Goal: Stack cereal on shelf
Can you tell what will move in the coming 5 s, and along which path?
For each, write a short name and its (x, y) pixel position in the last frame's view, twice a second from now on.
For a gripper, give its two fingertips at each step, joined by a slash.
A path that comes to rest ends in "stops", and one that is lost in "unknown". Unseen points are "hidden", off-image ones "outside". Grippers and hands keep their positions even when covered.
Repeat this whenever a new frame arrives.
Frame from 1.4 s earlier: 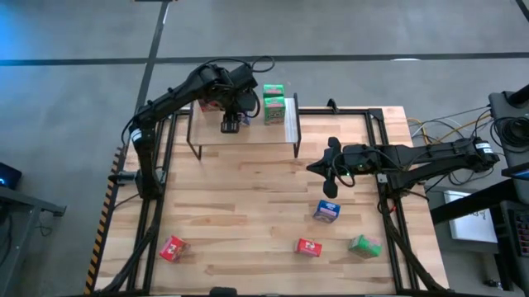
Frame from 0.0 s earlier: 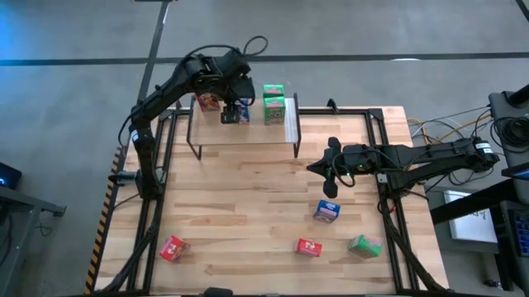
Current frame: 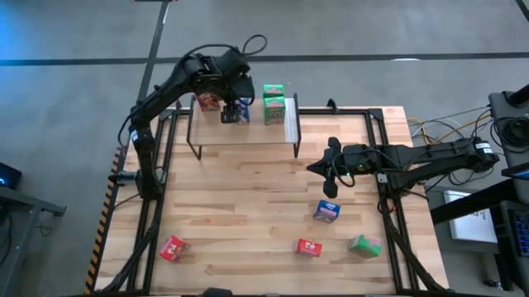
robot's left gripper: (241, 92)/(241, 106) (234, 95)/(236, 110) (235, 127)/(235, 142) (238, 165)/(237, 179) (260, 199)/(258, 214) (287, 225)/(284, 241) (304, 239)/(301, 258) (307, 238)/(304, 256) stops
robot's right gripper: (306, 168)/(306, 168) (307, 169)/(307, 169) (307, 174)/(307, 174) (307, 183)/(307, 183) (309, 191)/(309, 191) (312, 205)/(312, 205) (317, 215)/(317, 215) stops

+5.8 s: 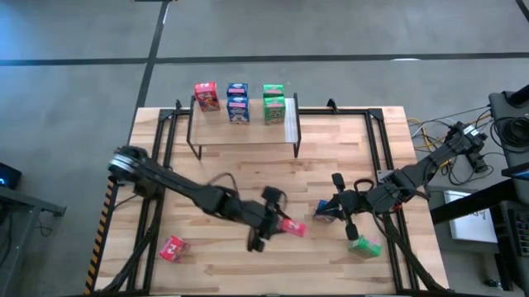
red cereal box: (292, 228) (249, 172) (235, 151) (220, 130) (210, 114) stops
robot's left gripper: (290, 220)/(287, 231) (245, 165)/(245, 176) (215, 124)/(218, 134) (205, 110)/(209, 119) (203, 105)/(206, 114) (205, 106)/(208, 114) (204, 105)/(208, 114) (200, 97)/(205, 108) (199, 90)/(205, 101) (203, 90)/(210, 106) (205, 96)/(210, 110)
robot's right gripper: (315, 213)/(315, 213) (308, 214)/(308, 214) (306, 206)/(306, 206) (305, 203)/(305, 203) stops

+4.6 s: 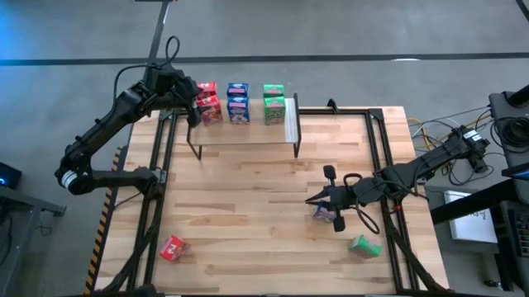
robot's left gripper: (204, 90)/(210, 106) (205, 96)/(210, 110) (206, 100)/(208, 109) (205, 99)/(206, 108) (205, 103)/(206, 111) (206, 102)/(206, 111) (207, 100)/(207, 108) (207, 99)/(207, 108) (205, 96)/(206, 107) (203, 95)/(204, 106) (194, 99)/(198, 108)

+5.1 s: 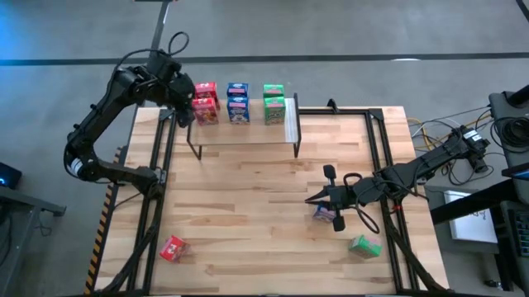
robot's left gripper: (193, 102)/(196, 109) (186, 106)/(187, 107) (195, 113)/(195, 113) (197, 111)/(197, 111) (183, 111)/(183, 111) (189, 108)/(189, 109) (191, 109)/(191, 109) (186, 104)/(186, 104) (191, 103)/(191, 103) stops

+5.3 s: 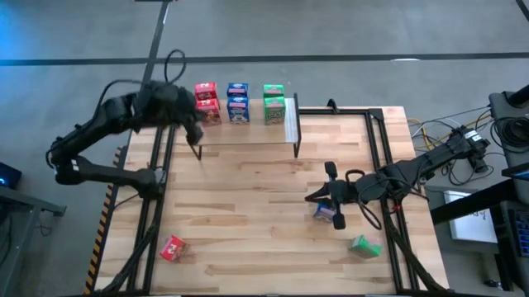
blue cereal box: (326, 212) (326, 212) hidden (326, 212) (326, 212) (326, 212) (326, 210) (325, 210) (324, 211) (312, 203) (296, 193)
robot's left gripper: (208, 113)/(208, 113) (227, 159)/(227, 159) (233, 193)/(233, 193) (227, 193)/(227, 193) (226, 193)/(226, 193) (226, 193)/(226, 193) (226, 193)/(226, 193) (226, 193)/(226, 193) (227, 193)/(227, 193) (227, 193)/(227, 193) (220, 187)/(220, 187)
robot's right gripper: (304, 199)/(304, 199) (305, 198)/(305, 198) (313, 208)/(313, 208) (328, 208)/(328, 208) (331, 212)/(334, 201) (329, 214)/(333, 199) (327, 216)/(331, 202) (327, 218)/(331, 204) (328, 216)/(331, 207) (324, 217)/(326, 209) (306, 201)/(308, 193)

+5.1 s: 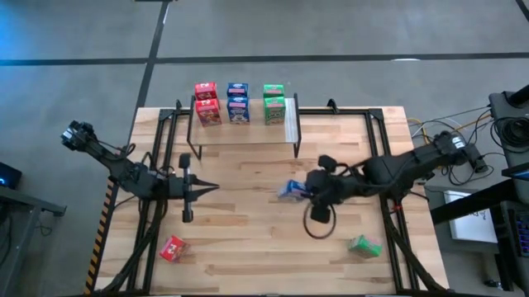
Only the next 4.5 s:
blue cereal box: (293, 191) (267, 152) (256, 136) (257, 133) (257, 131) (254, 130) (250, 130) (250, 128) stops
robot's right gripper: (301, 195)/(302, 186) (271, 154)/(273, 145) (260, 136)/(261, 128) (261, 133)/(262, 125) (261, 131)/(262, 123) (259, 133)/(259, 124) (258, 134)/(259, 121) (257, 131)/(258, 118) (261, 128)/(263, 116) (267, 129)/(267, 127)

